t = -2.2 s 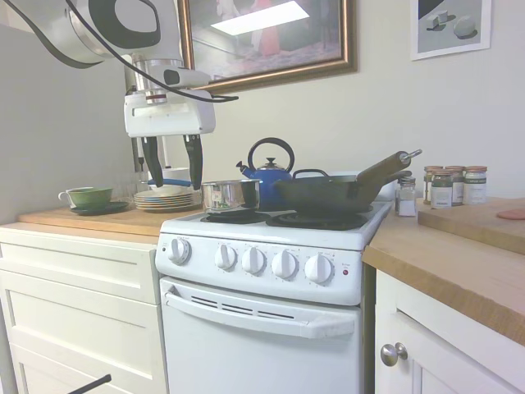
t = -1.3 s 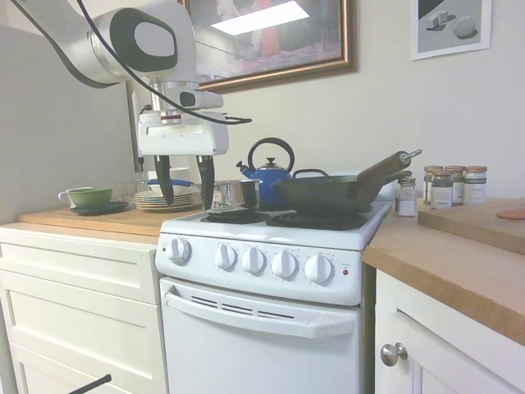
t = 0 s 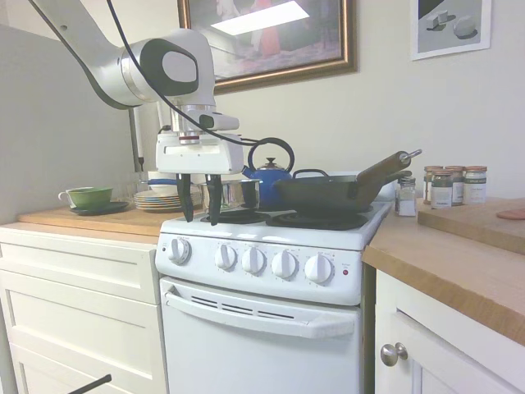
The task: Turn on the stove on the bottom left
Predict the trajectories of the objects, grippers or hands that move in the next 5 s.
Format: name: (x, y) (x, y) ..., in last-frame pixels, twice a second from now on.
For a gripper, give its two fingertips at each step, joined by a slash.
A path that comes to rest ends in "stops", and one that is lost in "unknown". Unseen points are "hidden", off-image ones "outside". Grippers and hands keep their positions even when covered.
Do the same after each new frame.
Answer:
robot gripper with black fingers: (189, 221)/(214, 224) (197, 229)/(211, 232) (204, 238)/(210, 240) (209, 244)/(215, 245) (214, 249)/(220, 250) (219, 250)/(225, 252) (222, 249)/(229, 250) (223, 250)/(229, 251) (219, 250)/(225, 251) (211, 248)/(219, 250) (209, 246)/(220, 249)

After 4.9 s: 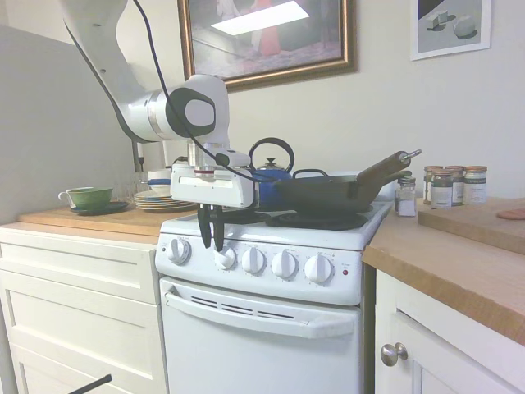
robot gripper with black fingers: (208, 247)/(219, 250) (214, 242)/(221, 244) (213, 244)/(219, 246) (214, 249)/(220, 250) (215, 250)/(221, 251) (215, 250)/(221, 251) (214, 253)/(217, 253) (208, 268)/(211, 268) stops

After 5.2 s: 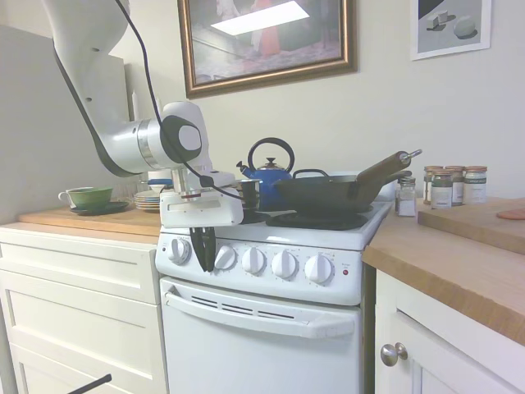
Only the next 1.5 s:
robot gripper with black fingers: (205, 271)/(210, 271) (194, 261)/(199, 261) (197, 253)/(203, 253) (194, 240)/(203, 241)

